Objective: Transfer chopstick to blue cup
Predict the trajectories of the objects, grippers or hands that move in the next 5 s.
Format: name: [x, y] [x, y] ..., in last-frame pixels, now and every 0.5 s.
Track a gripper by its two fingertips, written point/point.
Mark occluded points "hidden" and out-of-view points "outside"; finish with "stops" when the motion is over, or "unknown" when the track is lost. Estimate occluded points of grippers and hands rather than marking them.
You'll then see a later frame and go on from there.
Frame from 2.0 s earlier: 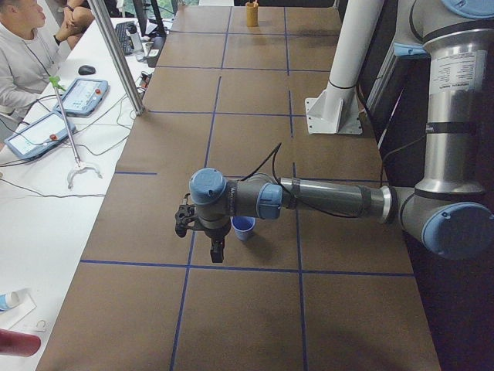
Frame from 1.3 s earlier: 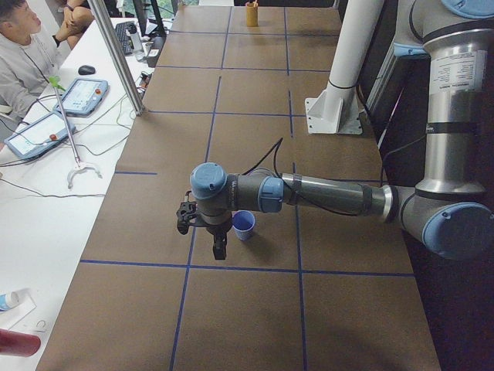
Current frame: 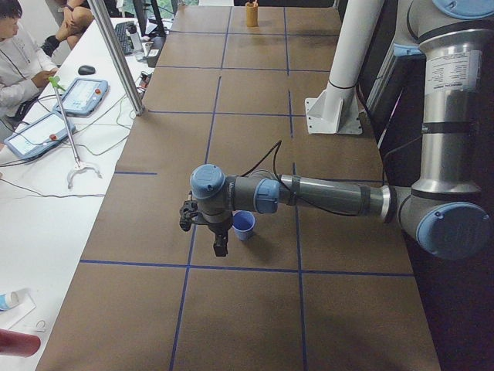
blue cup: [243, 226] [243, 226] [243, 226] [243, 226] [242, 220] [236, 186] [229, 134] [247, 105] stops
robot's left gripper: [225, 252]/[228, 227] [228, 243]/[233, 220] [234, 243]/[238, 220] [239, 244]/[243, 223] [240, 237]/[242, 230] [229, 193]/[229, 192] [233, 126]/[233, 125] [249, 108]/[249, 107] [251, 108]/[251, 108] [252, 107]/[252, 106] [251, 107]/[251, 103]

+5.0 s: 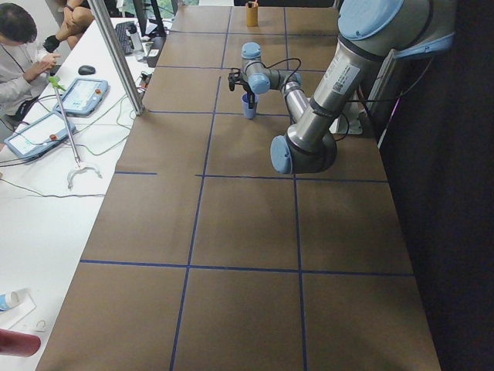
pink chopstick: [253, 8] [253, 8] [253, 8] [253, 8] [253, 8] [251, 7] [247, 5] [244, 4] hidden hidden [240, 32]
robot's left gripper: [251, 107]/[251, 102] [249, 103]/[248, 88] [247, 103]/[245, 87] [247, 103]/[245, 88] [247, 102]/[245, 87] [247, 101]/[246, 85] [247, 101]/[246, 85] [247, 101]/[246, 85] [247, 101]/[246, 85] [245, 101]/[244, 86] [232, 113]/[231, 97]
robot's right gripper: [250, 6]/[249, 3] [251, 1]/outside outside outside outside outside outside outside outside outside [242, 1]/[242, 1]

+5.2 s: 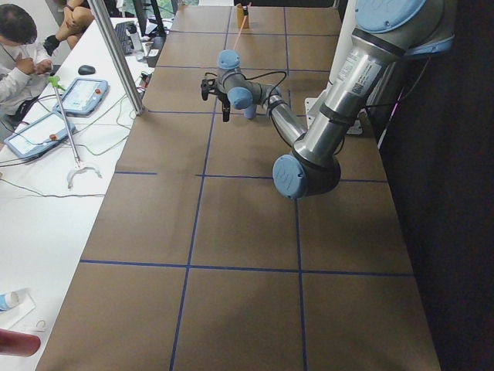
pink chopstick: [240, 32] [245, 49] [250, 66] [254, 79] [255, 89] [258, 97] stops
robot's left gripper: [226, 120]/[226, 104] [222, 135]/[223, 118] [222, 138]/[223, 120] [222, 138]/[223, 120] [222, 137]/[223, 120] [222, 147]/[224, 129] [218, 188]/[225, 169] [211, 227]/[222, 206] [215, 238]/[225, 216] stops
robot's right gripper: [245, 12]/[245, 12] [256, 45]/[257, 45] [256, 62]/[256, 61] [256, 69]/[257, 69] [256, 76]/[256, 75] [245, 66]/[250, 63] [230, 32]/[234, 30] [235, 17]/[235, 11] [245, 3]/outside outside outside

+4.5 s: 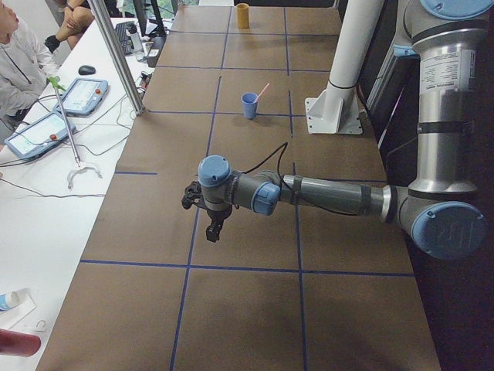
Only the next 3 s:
robot's left gripper: [217, 238]/[227, 216] [215, 237]/[226, 214] [214, 237]/[225, 214] [210, 243]/[219, 218] [212, 247]/[221, 221] [217, 247]/[226, 221] [223, 255]/[231, 229]

